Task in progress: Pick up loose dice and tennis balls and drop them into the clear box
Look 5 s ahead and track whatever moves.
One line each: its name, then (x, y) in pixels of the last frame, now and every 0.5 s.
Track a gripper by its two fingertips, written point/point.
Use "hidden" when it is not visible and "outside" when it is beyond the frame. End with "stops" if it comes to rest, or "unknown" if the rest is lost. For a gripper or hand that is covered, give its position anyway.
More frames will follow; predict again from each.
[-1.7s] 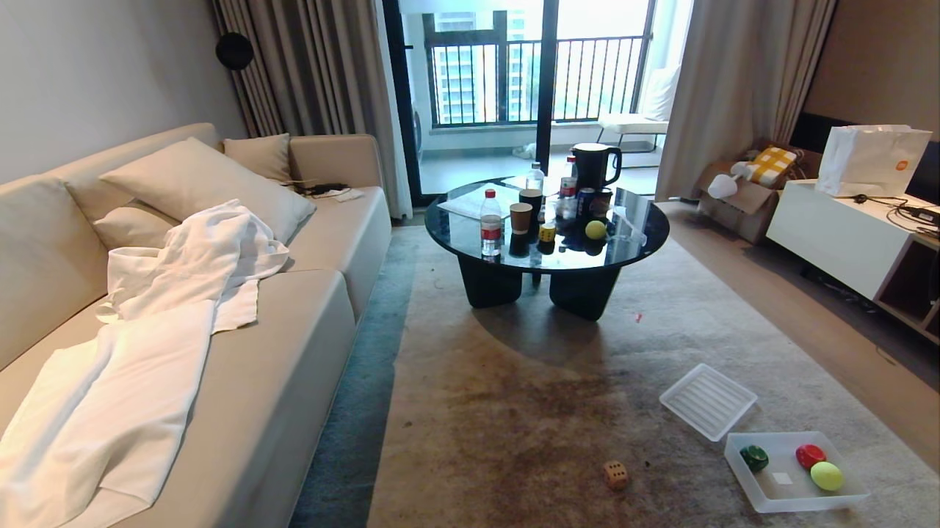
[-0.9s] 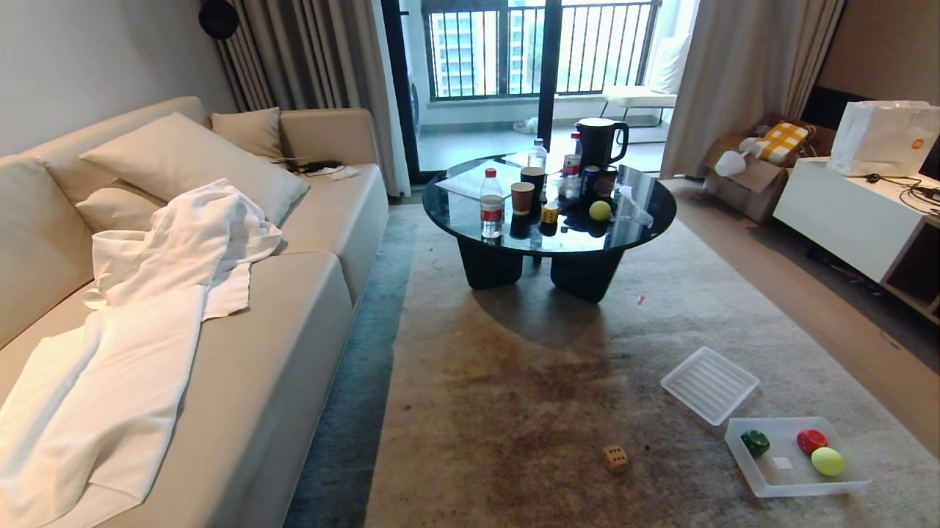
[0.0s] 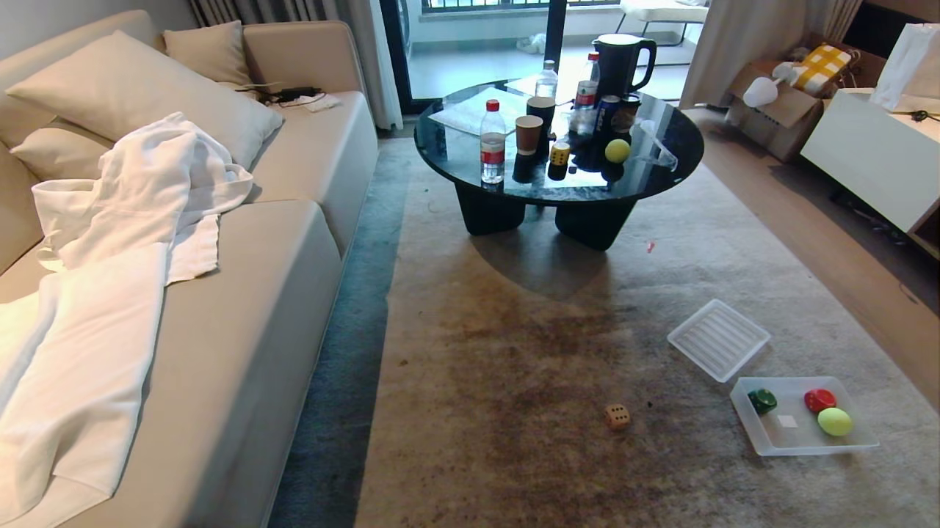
wooden die: (618, 417) (622, 396) (626, 376) (630, 356) (637, 337) (638, 332) stops
robot's right gripper: outside outside outside outside outside outside outside outside outside outside (841, 356)/(843, 356)

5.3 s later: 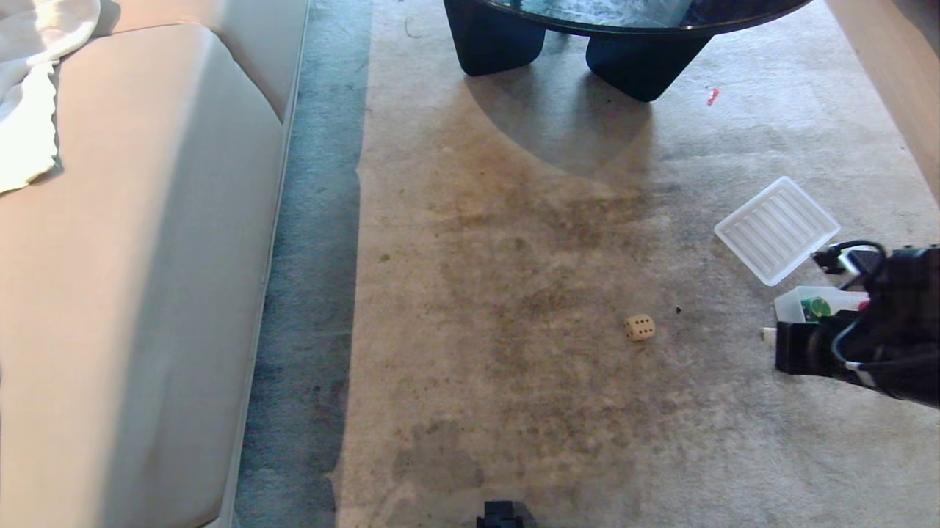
robot's right gripper: (767, 331)/(768, 331) (693, 350)/(694, 350) (664, 364)/(680, 364) (643, 355)/(682, 354) (634, 350)/(682, 348) stops

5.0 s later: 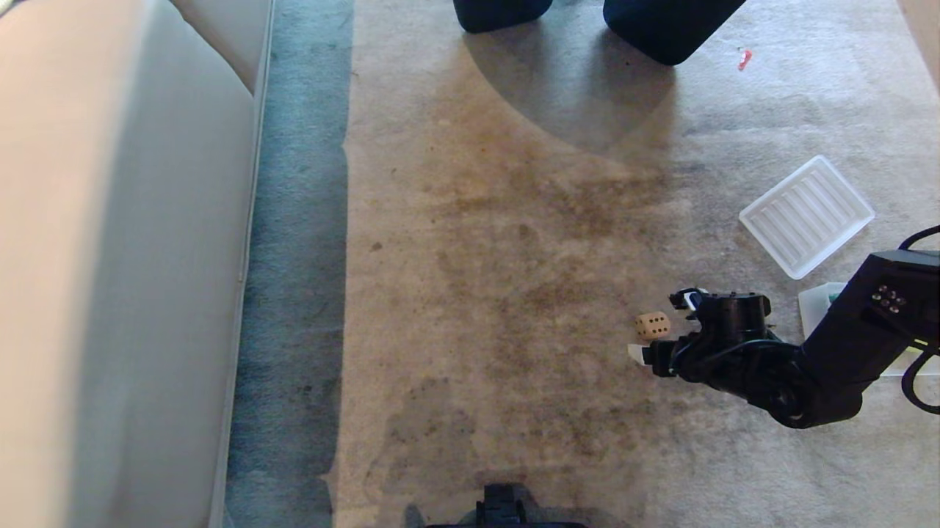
wooden die: (654, 326) (664, 309) (667, 307) (667, 307) (667, 307) (667, 307) (667, 307) hidden (667, 307) stops
robot's right gripper: (632, 350)/(687, 346) (634, 344)/(689, 340) (638, 339)/(694, 333) (645, 331)/(702, 323) (661, 321)/(721, 307) (653, 333)/(708, 319) (653, 336)/(707, 322) (629, 302)/(680, 294) (627, 305)/(678, 297) (627, 305)/(678, 297) (630, 292)/(681, 281)

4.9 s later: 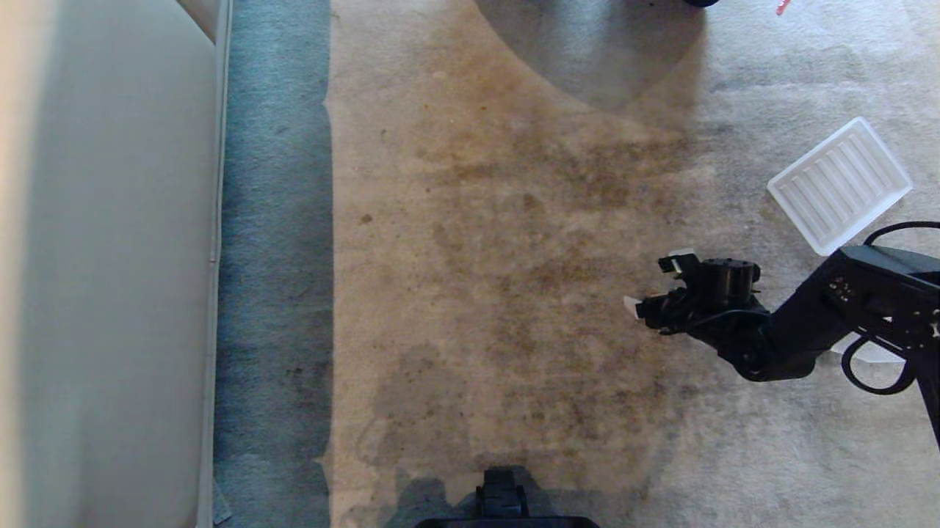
wooden die: (667, 307) (667, 307) hidden (667, 306) (670, 304) (670, 304) (735, 309) (866, 415) (932, 512) (939, 527) hidden
robot's right gripper: (628, 299)/(679, 288) (631, 289)/(682, 277) (638, 300)/(690, 288) (655, 308)/(688, 299) (660, 307)/(686, 301) (660, 307)/(686, 301) (695, 324)/(725, 316) (870, 392)/(921, 382) outside outside outside

